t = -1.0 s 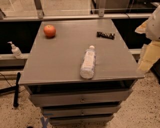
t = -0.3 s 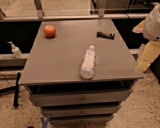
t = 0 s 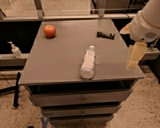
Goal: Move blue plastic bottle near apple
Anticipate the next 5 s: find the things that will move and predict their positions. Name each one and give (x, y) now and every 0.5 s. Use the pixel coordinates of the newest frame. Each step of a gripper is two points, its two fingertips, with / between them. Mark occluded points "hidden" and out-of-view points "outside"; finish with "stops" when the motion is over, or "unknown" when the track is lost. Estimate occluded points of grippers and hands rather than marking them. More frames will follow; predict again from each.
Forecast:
clear plastic bottle with blue label: (88, 63) (88, 63) (88, 63) (88, 63) (88, 63) (87, 62) (84, 59) (84, 55) (84, 54) (83, 49) (79, 37)
robot gripper with yellow fingers: (120, 32)/(128, 69) (99, 34)/(115, 65) (86, 34)/(106, 62) (76, 39)/(101, 66) (72, 47)/(98, 72) (75, 52)/(94, 71) (78, 54)/(90, 65) (79, 50)/(89, 62) (79, 49)/(88, 61) (78, 44)/(88, 56) (75, 32)/(85, 43)

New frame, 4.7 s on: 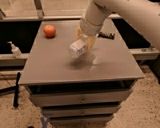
clear plastic bottle with blue label: (82, 45) (78, 33) (73, 27) (69, 25) (64, 27) (61, 29) (60, 30) (59, 30) (59, 32) (59, 33) (58, 33)
robot gripper with yellow fingers: (77, 40)/(88, 51) (74, 29)/(84, 39) (70, 23)/(79, 33) (65, 21)/(73, 31) (60, 23)/(68, 32) (58, 25)/(67, 34) (56, 25)/(65, 34) (55, 25)/(64, 34) (54, 21)/(68, 37) (55, 15)/(74, 40) (62, 9)/(78, 39)

